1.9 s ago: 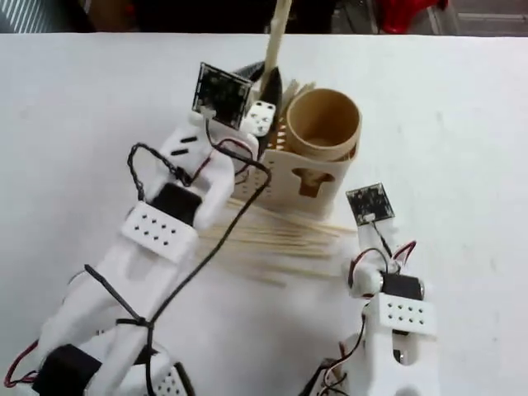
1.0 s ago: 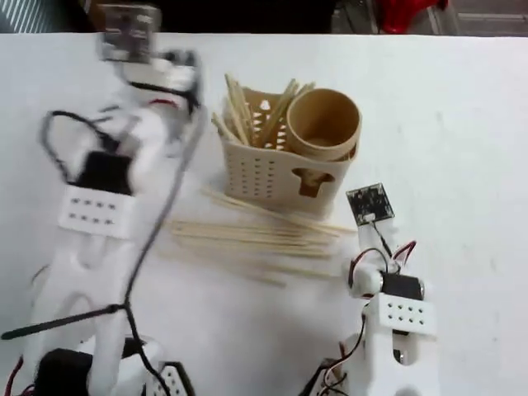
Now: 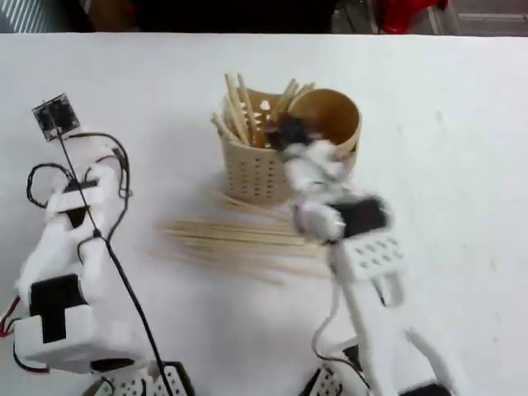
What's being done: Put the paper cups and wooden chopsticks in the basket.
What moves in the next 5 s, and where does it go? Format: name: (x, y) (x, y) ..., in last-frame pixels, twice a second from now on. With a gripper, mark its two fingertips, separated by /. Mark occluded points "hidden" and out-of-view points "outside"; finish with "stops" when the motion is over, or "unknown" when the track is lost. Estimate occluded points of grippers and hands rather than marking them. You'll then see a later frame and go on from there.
wooden chopstick: (256, 247) (256, 247) (253, 231) (248, 204) (244, 177) (228, 79) (238, 58) (245, 88) (246, 127) stops
wooden chopstick: (251, 240) (251, 242) (249, 247) (246, 253) (243, 260) stops
right gripper: (304, 202)/(318, 192) (266, 241)/(275, 229) (252, 245)/(259, 234) (254, 226)/(261, 217) (255, 207)/(263, 201) (231, 97)/(241, 92) (238, 75)/(248, 71) (251, 124)/(262, 118) (259, 195)/(273, 183) (256, 228)/(266, 214) (254, 261)/(260, 245)

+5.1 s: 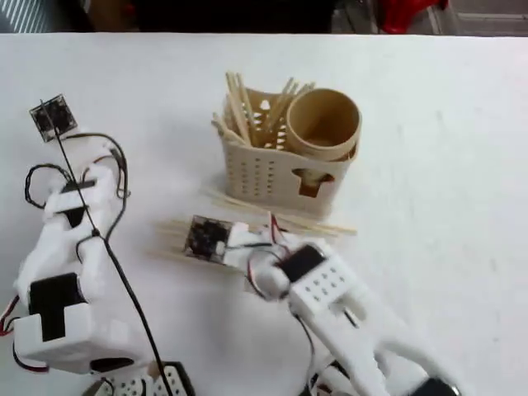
brown paper cups: (323, 132) (323, 132) (323, 132) (323, 132) (323, 132) (323, 132) (323, 132) (322, 136) (321, 151) (322, 139) (323, 132)
wooden chopstick: (251, 125) (251, 125) (251, 125) (251, 125) (251, 125) (251, 125) (251, 125) (250, 129) (247, 140) (250, 130) (252, 124)
wooden chopstick: (246, 127) (246, 127) (246, 127) (246, 127) (246, 127) (246, 127) (246, 127) (245, 130) (242, 141) (245, 131) (247, 125)
wooden chopstick: (213, 266) (215, 263) (217, 246) (211, 204) (210, 106) (253, 55) (281, 55) (274, 126) (263, 141) (268, 129) (271, 121)
wooden chopstick: (243, 262) (244, 259) (246, 254) (248, 247) stops
wooden chopstick: (262, 266) (262, 264) (262, 259) (261, 255) stops
right gripper: (253, 268)/(259, 251) (248, 267)/(252, 254) (250, 256)/(253, 248) (263, 234)/(267, 227) (233, 130)/(240, 123) (252, 80)/(260, 77) (272, 86)/(287, 83) (267, 104)/(288, 97) (261, 155)/(274, 145) (258, 214)/(268, 201) (255, 250)/(263, 236)

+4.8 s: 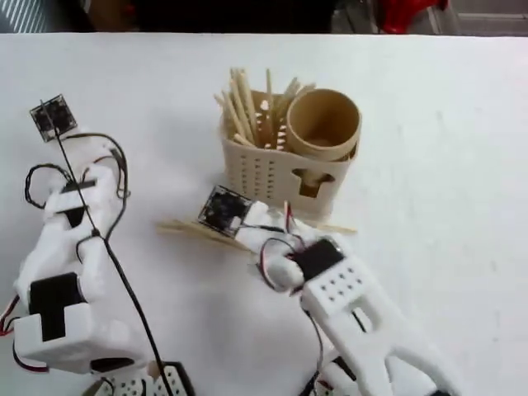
brown paper cups: (323, 132) (323, 132) (323, 132) (323, 132) (323, 132) (323, 132) (323, 132) (323, 132) (322, 151) (324, 146) (325, 131)
wooden chopstick: (252, 124) (252, 124) (252, 124) (252, 124) (252, 124) (252, 124) (252, 124) (248, 124) (244, 145) (244, 150) (246, 141)
wooden chopstick: (247, 125) (247, 125) (247, 125) (247, 125) (247, 125) (247, 125) (247, 125) (244, 126) (240, 147) (240, 150) (240, 139)
wooden chopstick: (271, 121) (271, 121) (271, 121) (271, 121) (271, 121) (271, 121) (271, 121) (268, 122) (265, 143) (266, 146) (268, 135)
wooden chopstick: (248, 247) (248, 247) (248, 247) (240, 223) (240, 150) (256, 63) (266, 51) (262, 97) (254, 146) (249, 156) (248, 149)
right gripper: (256, 249)/(265, 234) (254, 251)/(261, 239) (253, 252)/(257, 244) (252, 234)/(257, 227) (251, 167)/(258, 163) (253, 77)/(262, 75) (257, 66)/(267, 66) (257, 72)/(278, 68) (251, 165)/(270, 151) (252, 210)/(266, 192) (252, 217)/(265, 198)

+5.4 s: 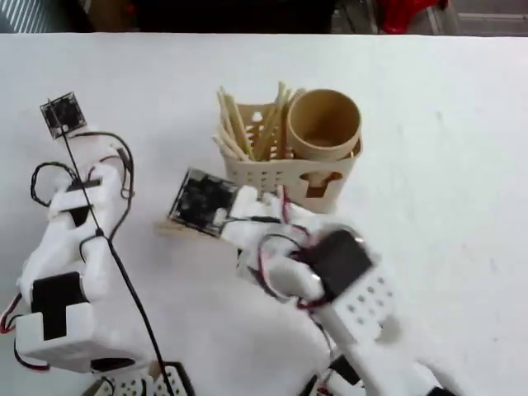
wooden chopstick: (233, 236) (233, 236) (231, 244) (231, 246) (231, 248) (229, 247) (235, 194) (243, 127) (251, 61) (257, 53) (275, 128)
wooden chopstick: (261, 255) (261, 255) (257, 257) (249, 259) (246, 263) (234, 261) (228, 261) (224, 261) (220, 261) stops
right gripper: (244, 252)/(253, 231) (252, 249)/(259, 231) (250, 251)/(255, 237) (251, 253)/(255, 239) (251, 259)/(256, 245) (250, 256)/(254, 247) (249, 205)/(255, 199) (248, 144)/(257, 138) (247, 82)/(259, 77) (251, 69)/(263, 67) (253, 79)/(271, 69)

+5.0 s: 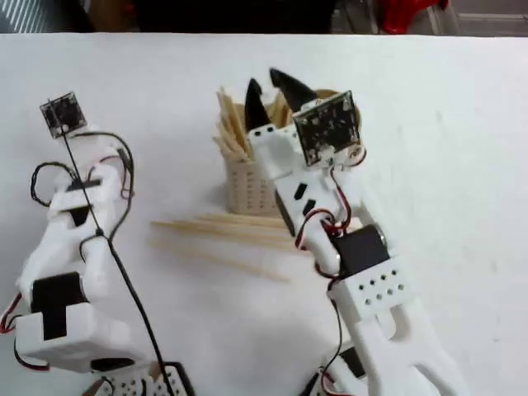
wooden chopstick: (219, 261) (219, 261) (219, 260) (217, 252) (214, 239) (224, 194) (225, 73) (250, 65) (243, 71) (240, 79) (242, 117)
right gripper: (253, 79)/(271, 69) (262, 202)/(276, 187) (248, 262)/(254, 246) (248, 263)/(252, 250) (251, 256)/(255, 247) (244, 218)/(251, 210) (245, 125)/(254, 121) (254, 112)/(263, 110) (253, 131)/(262, 128) (255, 149)/(264, 146) (265, 182)/(272, 177)

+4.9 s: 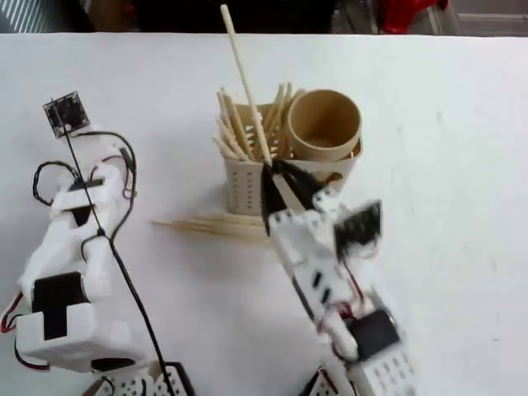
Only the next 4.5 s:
wooden chopstick: (248, 92) (216, 215) (224, 247) (228, 252) (231, 262) (232, 264) (234, 265) (239, 271) stops
right gripper: (266, 164)/(274, 160) (261, 251)/(266, 245) (263, 269)/(267, 262) (259, 270)/(264, 261) (259, 266)/(264, 251) (235, 266)/(240, 252) (230, 264)/(234, 255) (250, 255)/(255, 246) (252, 263)/(259, 249) (241, 264)/(248, 251)

